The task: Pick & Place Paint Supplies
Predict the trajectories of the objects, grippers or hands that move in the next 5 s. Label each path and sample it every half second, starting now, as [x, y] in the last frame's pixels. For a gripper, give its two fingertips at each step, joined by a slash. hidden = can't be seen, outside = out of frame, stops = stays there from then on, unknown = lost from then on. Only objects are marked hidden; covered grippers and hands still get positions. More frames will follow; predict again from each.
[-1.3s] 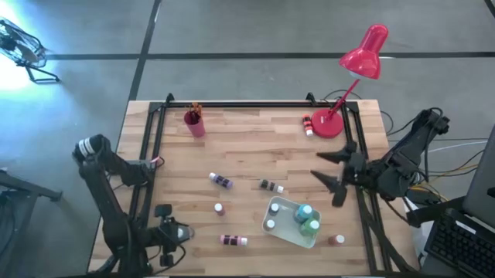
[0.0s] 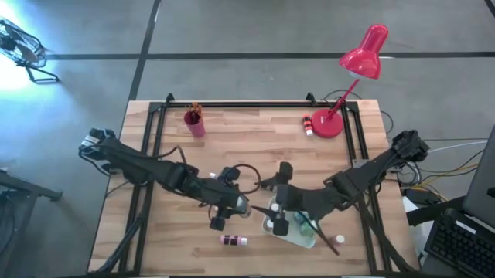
large gray paint bottle: [243, 208] [245, 207] [247, 205] [249, 204] [250, 202] [250, 201] [250, 201] [249, 201] [250, 200] [251, 199] [262, 198]
robot's left gripper: [248, 200]/[246, 211] [255, 201]/[252, 213] [256, 198]/[253, 210] [256, 197]/[253, 209] stops
robot's right gripper: [252, 205]/[255, 184] [248, 204]/[251, 186] [243, 206]/[246, 186] [240, 204]/[242, 189] [238, 204]/[240, 187] [240, 204]/[242, 187] [241, 206]/[242, 188] [243, 211]/[244, 194] [241, 205]/[243, 189] [240, 200]/[242, 190] [239, 194]/[241, 187]

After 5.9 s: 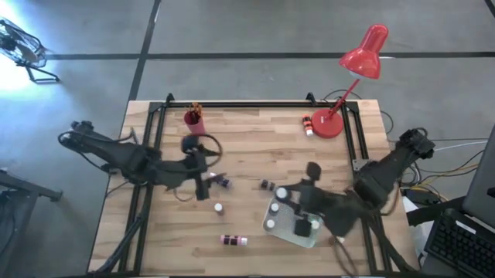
large gray paint bottle: [282, 196] [291, 218] [297, 240] [294, 246] [294, 239] [296, 235] [297, 231] stops
robot's left gripper: [222, 153]/[227, 172] [209, 137]/[217, 154] [206, 131]/[215, 148] stops
robot's right gripper: [276, 195]/[278, 187] [288, 219]/[290, 211] [299, 245]/[301, 237] [294, 250]/[296, 243] [291, 237]/[294, 230] [293, 232]/[296, 226] [297, 229]/[299, 223] [297, 228]/[300, 222] [297, 233]/[300, 226] [311, 228]/[314, 219] [328, 234]/[330, 226]

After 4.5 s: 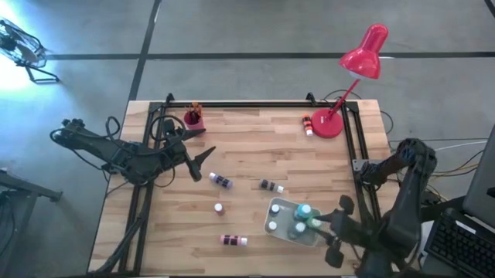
small red paint bottle: [336, 240] [336, 240] [336, 240] [336, 240] [336, 240] [336, 240] [336, 240] [335, 240] [324, 248] [310, 242] [307, 239]
robot's right gripper: [311, 228]/[314, 219] [328, 234]/[330, 226] [340, 243]/[346, 233] [339, 247]/[346, 237] [340, 249]/[347, 238] [338, 246]/[345, 236] [336, 244]/[343, 234] [338, 243]/[341, 238] [333, 250]/[336, 245] [313, 243]/[315, 238] [311, 241]/[314, 236]

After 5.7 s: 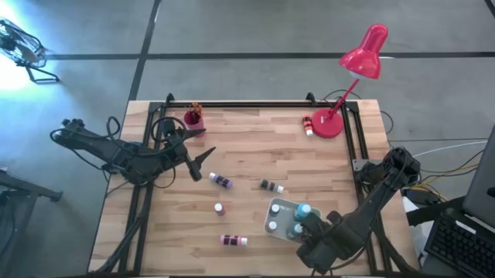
robot's right gripper: [311, 241]/[315, 237] [311, 242]/[315, 237] [309, 244]/[316, 236] [303, 254]/[310, 241] [284, 209]/[289, 199] [289, 184]/[293, 177] [300, 174]/[305, 169] [313, 154]/[319, 150] [314, 136]/[322, 133] [306, 131]/[316, 127] [299, 128]/[310, 124]

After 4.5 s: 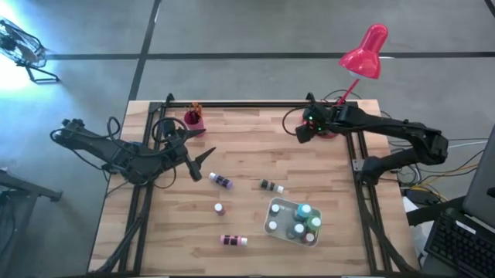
small orange paint bottle: [308, 125] [308, 125] [308, 125] [308, 125] [307, 125] [306, 125] [304, 125] [303, 125] [300, 133] [296, 142] [283, 173]
robot's left gripper: [206, 130]/[216, 147] [206, 130]/[216, 147] [206, 128]/[216, 144] [206, 129]/[216, 144] [206, 129]/[216, 144] [206, 129]/[216, 144] [206, 129]/[216, 144] [206, 130]/[216, 146] [206, 130]/[216, 147] [210, 130]/[218, 148] [217, 129]/[225, 144]
robot's right gripper: [306, 131]/[316, 127] [299, 128]/[310, 124] [301, 124]/[312, 120] [303, 124]/[314, 121] [303, 128]/[314, 125] [301, 132]/[310, 129] [299, 129]/[309, 126] [298, 130]/[305, 128] [305, 129]/[310, 127] [297, 149]/[299, 145] [287, 184]/[287, 177]

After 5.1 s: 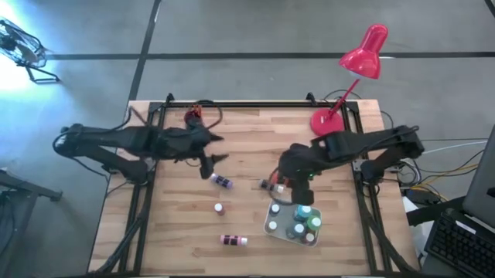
small orange paint bottle: [280, 179] [272, 178] [265, 169] [259, 160] [252, 155] [248, 156] [246, 158] [253, 152] [259, 150] [263, 153] [266, 154]
robot's left gripper: [223, 137]/[229, 153] [238, 163]/[238, 173] [249, 155]/[250, 158] [249, 156]/[250, 157] [245, 164]/[245, 163] [244, 164]/[244, 164] [243, 165]/[243, 165] [244, 164]/[242, 165] [254, 140]/[254, 146] [262, 146]/[261, 154] [265, 152]/[264, 159]
robot's right gripper: [287, 186]/[287, 179] [280, 177]/[279, 170] [269, 157]/[269, 151] [258, 156]/[257, 150] [255, 151]/[254, 146] [250, 154]/[248, 149] [250, 155]/[248, 150] [271, 170]/[272, 152] [281, 180]/[283, 163] [278, 172]/[280, 156] [277, 172]/[280, 152]

